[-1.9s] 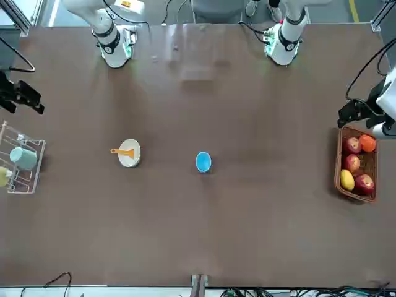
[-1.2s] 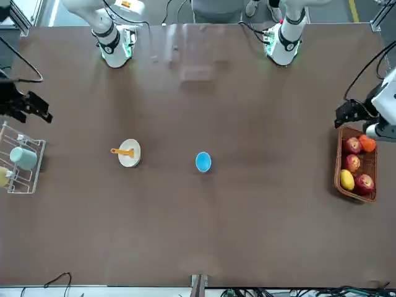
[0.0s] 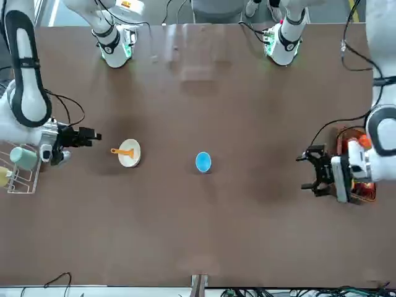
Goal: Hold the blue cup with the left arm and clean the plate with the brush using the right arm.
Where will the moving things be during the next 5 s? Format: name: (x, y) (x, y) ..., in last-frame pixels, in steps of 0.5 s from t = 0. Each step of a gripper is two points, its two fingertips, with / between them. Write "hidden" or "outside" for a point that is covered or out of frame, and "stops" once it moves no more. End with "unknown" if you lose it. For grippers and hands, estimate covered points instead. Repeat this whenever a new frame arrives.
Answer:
left gripper: (101, 135)/(100, 139) (106, 138)/(105, 142) (108, 145)/(106, 148) (114, 145)/(113, 149) (118, 145)/(117, 150) stops
right gripper: (296, 160)/(301, 187) (276, 168)/(278, 196) (250, 165)/(251, 190) (234, 158)/(234, 182) (223, 154)/(221, 178) (217, 151)/(214, 174) (213, 149)/(210, 171) (211, 149)/(208, 171) (210, 150)/(207, 173) (208, 151)/(205, 174) (207, 152)/(204, 174)

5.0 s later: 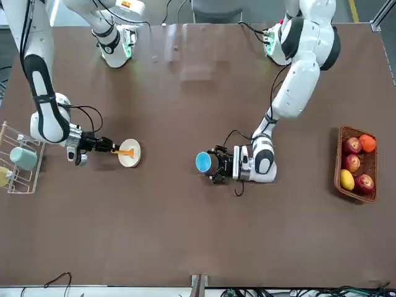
orange-handled brush: (125, 152) (125, 153) (125, 153) (125, 153) (125, 153) (125, 154) (124, 154) (119, 148) (137, 140) (166, 139) (187, 139)
left gripper: (119, 147)/(118, 152) (119, 148)/(118, 152) (120, 148)/(119, 152) (120, 149)/(119, 152) (119, 149)/(118, 153) (119, 149)/(118, 153) (118, 150)/(117, 153) (113, 143)/(111, 147) (128, 134)/(126, 138) (160, 130)/(157, 134) (184, 129)/(181, 133)

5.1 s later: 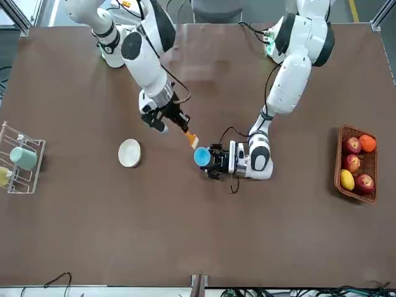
orange-handled brush: (191, 139) (197, 145) (199, 146) (199, 147) (199, 149) (201, 151) stops
left gripper: (188, 129)/(185, 133) (194, 137)/(191, 139) (197, 138)/(193, 140) (197, 140)/(194, 142) (198, 142)/(195, 145) (201, 144)/(198, 146) (204, 147)/(201, 149) (201, 154)/(197, 156) (197, 157)/(194, 159) (198, 153)/(195, 156) (201, 150)/(198, 152)

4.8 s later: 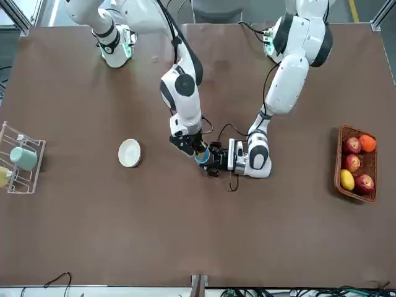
orange-handled brush: (200, 154) (202, 153) (203, 153) (203, 155) (200, 156) (199, 154) (198, 146) (188, 149) (167, 150) (151, 152) (138, 154)
left gripper: (200, 152)/(197, 153) (202, 147)/(199, 149) (204, 146)/(200, 148) (205, 150)/(201, 152) (198, 157)/(194, 159) (198, 154)/(194, 156) (198, 147)/(194, 148) (186, 150)/(182, 152) (162, 152)/(158, 155) (146, 155)/(143, 158) (134, 157)/(131, 161)

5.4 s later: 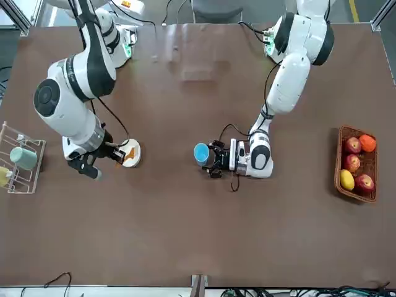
orange-handled brush: (127, 157) (126, 157) (119, 157) (120, 161) (120, 159) (120, 156) (119, 153) (119, 150) (121, 151) stops
left gripper: (124, 159)/(121, 163) (123, 160)/(120, 163) (115, 160)/(113, 163) (116, 161)/(113, 165) (115, 159)/(113, 162) (115, 156)/(113, 160) (114, 153)/(112, 157) (114, 152)/(112, 155) (116, 152)/(114, 155) stops
right gripper: (205, 145)/(202, 168) (206, 145)/(204, 168) (210, 147)/(208, 168) (213, 147)/(211, 170) (231, 151)/(231, 174) (249, 154)/(251, 179) (269, 155)/(271, 180) (288, 153)/(293, 179) (307, 149)/(316, 177) (318, 150)/(331, 178) (326, 151)/(344, 176)

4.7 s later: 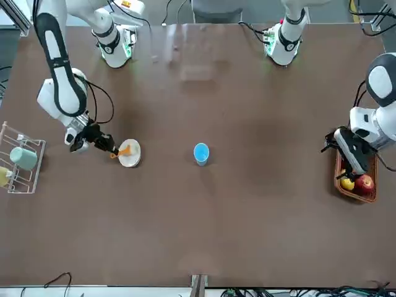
right gripper: (321, 151)/(336, 178) (329, 150)/(350, 174) (330, 155)/(355, 174) (332, 142)/(357, 154) (333, 129)/(359, 133) (338, 126)/(365, 128) stops

